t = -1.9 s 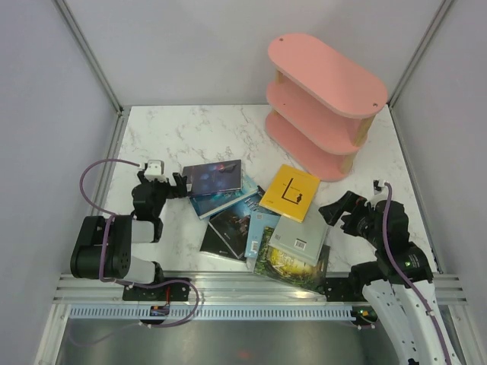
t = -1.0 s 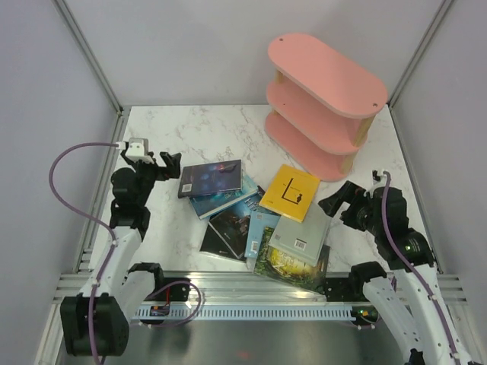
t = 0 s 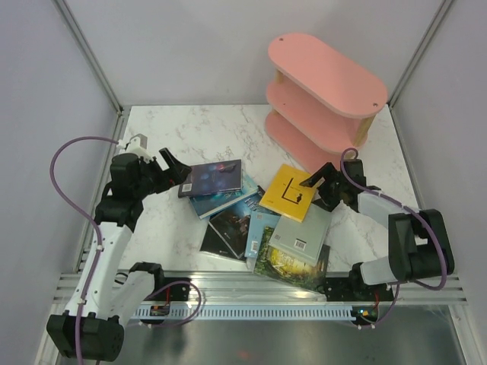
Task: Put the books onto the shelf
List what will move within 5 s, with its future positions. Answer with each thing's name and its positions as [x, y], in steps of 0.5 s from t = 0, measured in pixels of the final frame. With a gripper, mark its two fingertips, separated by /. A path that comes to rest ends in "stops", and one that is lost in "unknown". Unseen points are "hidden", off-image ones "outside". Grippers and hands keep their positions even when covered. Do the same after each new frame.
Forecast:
yellow book: [290, 192] [286, 192] [266, 195] [298, 108] [340, 65] [347, 77] [345, 83] stops
dark purple galaxy book: [211, 179] [211, 179] [204, 170] [203, 169] [202, 169] [202, 169] [202, 169] [202, 169] [202, 169] [202, 169] [205, 161]
robot's left gripper: [168, 177]/[189, 168] [168, 178]/[189, 169] [163, 177]/[185, 167] [163, 173]/[185, 162] [167, 173]/[189, 162] [170, 174]/[192, 164] [174, 175]/[195, 165] [163, 183]/[183, 169] [175, 202]/[186, 184] [180, 190]/[186, 172] [183, 170]/[183, 169]
robot's right gripper: [302, 184]/[314, 201] [298, 189]/[301, 196] [281, 188]/[281, 189] [293, 110]/[293, 110] [360, 57]/[360, 58] [366, 70]/[371, 84] [373, 77]/[387, 100] [369, 106]/[390, 125] [363, 126]/[387, 143] [357, 132]/[382, 147] [348, 134]/[373, 147]

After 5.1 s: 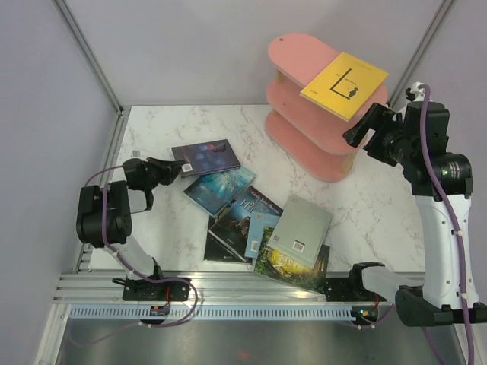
dark purple galaxy book: [205, 157] [204, 138] [215, 114] [214, 108] [210, 104] [202, 94] [208, 94] [277, 81] [332, 72] [371, 66] [360, 66]
robot's left gripper: [183, 164]/[183, 163] [179, 142]/[180, 140] [192, 123]/[192, 121] [184, 118]/[184, 115] [181, 119]/[180, 116] [173, 112]/[171, 110] [185, 124]/[183, 121] [194, 128]/[196, 115] [191, 127]/[197, 114] [193, 127]/[199, 115] [196, 134]/[202, 122]
robot's right gripper: [346, 134]/[371, 147] [300, 124]/[314, 135] [239, 138]/[252, 149] [224, 136]/[237, 148] [221, 121]/[226, 128] [211, 102]/[216, 107] [216, 97]/[220, 101] [293, 64]/[297, 68] [379, 45]/[381, 50] [402, 57]/[401, 64] [387, 61]/[385, 67]

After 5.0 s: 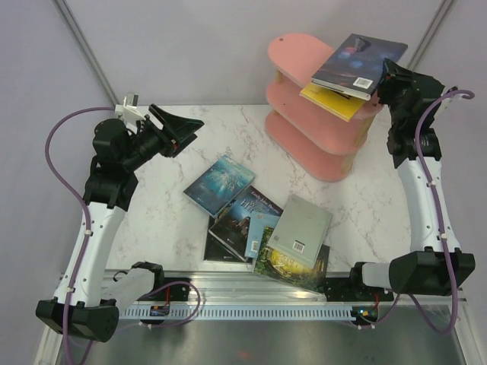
dark purple galaxy book: [360, 65] [353, 77] [353, 79] [353, 81] stops
teal ocean book: [219, 186] [219, 186] [219, 186] [219, 186] [219, 186] [219, 186] [222, 182] [226, 177] [227, 174] [227, 152] [258, 122]
robot's left gripper: [196, 134]/[202, 122] [196, 137]/[202, 126] [196, 137]/[202, 126] [198, 145]/[206, 134] [190, 159]/[203, 145] [191, 210]/[206, 193] [199, 210]/[208, 192] [214, 193]/[215, 187] [213, 185]/[215, 180] [213, 161]/[214, 156] [239, 134]/[239, 129]
robot's right gripper: [390, 61]/[387, 67] [381, 73]/[379, 79] [376, 75]/[377, 91] [377, 74]/[387, 98] [389, 84]/[407, 110] [373, 146]/[394, 168] [362, 151]/[385, 171] [359, 157]/[383, 176] [359, 158]/[383, 177] [362, 154]/[386, 172] [373, 145]/[398, 163]

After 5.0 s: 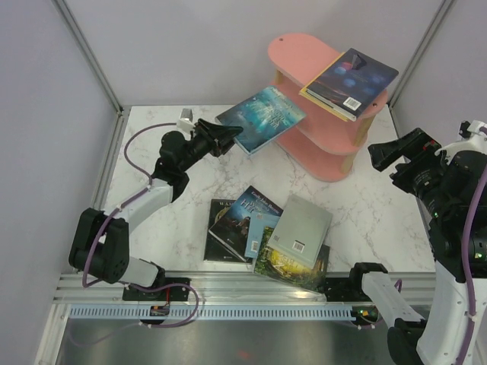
teal ocean book: [261, 119] [308, 129] [327, 127] [333, 126] [327, 131] stops
robot's left gripper: [242, 132]/[242, 128] [293, 142]/[295, 138] [312, 138]/[314, 134] [320, 138]/[325, 126] [272, 155]/[281, 140] [223, 196]/[235, 185] [211, 228]/[223, 216] [203, 226]/[217, 213] [208, 234]/[219, 222] [206, 220]/[218, 209] [207, 230]/[219, 218]
robot's right gripper: [373, 146]/[398, 163] [376, 148]/[402, 164] [377, 156]/[404, 171] [374, 156]/[401, 172] [370, 158]/[396, 173] [355, 160]/[381, 174] [348, 160]/[372, 172] stops

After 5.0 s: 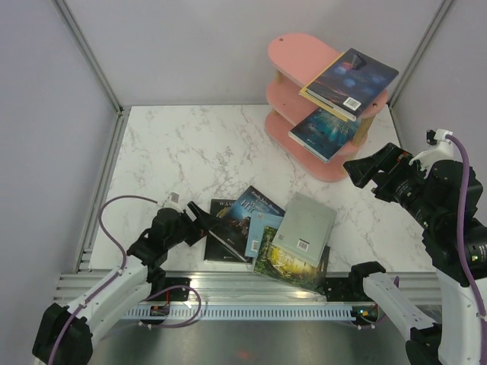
dark blue Wuthering Heights book: [246, 224] [246, 224] [250, 222] [257, 211] [226, 170] [234, 138] [244, 86] [282, 102] [319, 119] [329, 120] [328, 125]
pale grey book: [304, 229] [304, 229] [306, 228] [312, 227] stops
robot's left gripper: [208, 231]/[220, 220] [220, 231]/[229, 222] [227, 231]/[232, 225] [237, 217]/[239, 216] [206, 171]/[208, 169] [213, 147]/[214, 145] [218, 97]/[218, 94] [246, 106]/[245, 103] [293, 120]/[293, 117] [305, 122]/[306, 119] [304, 133]/[308, 126]
robot's right gripper: [347, 162]/[372, 173] [346, 163]/[370, 174] [344, 164]/[369, 175] [348, 163]/[373, 174] [359, 158]/[385, 170] [360, 158]/[386, 170] stops

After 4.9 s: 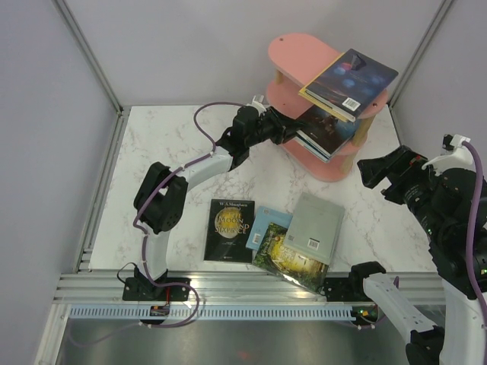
black Moon and Sixpence book: [229, 230] [229, 230] [229, 230] [229, 230] [229, 230] [230, 230] [231, 230] [230, 221] [228, 203] [225, 184] [221, 166]
robot's left gripper: [305, 128]/[306, 125] [300, 135]/[310, 120] [276, 132]/[290, 116] [216, 167]/[232, 153] [203, 220]/[220, 206] [204, 225]/[220, 211] [211, 223]/[225, 209] [222, 219]/[226, 210] [228, 213]/[229, 209] [208, 157]/[210, 154] [206, 153]/[207, 151]
robot's right gripper: [362, 160]/[389, 172] [361, 160]/[388, 172] [360, 160]/[387, 172] [338, 168]/[363, 173] [275, 219]/[294, 214] [245, 221]/[266, 215] [235, 208]/[255, 206] [236, 207]/[255, 205] [231, 209]/[254, 208] [231, 193]/[251, 190] [241, 186]/[262, 184]

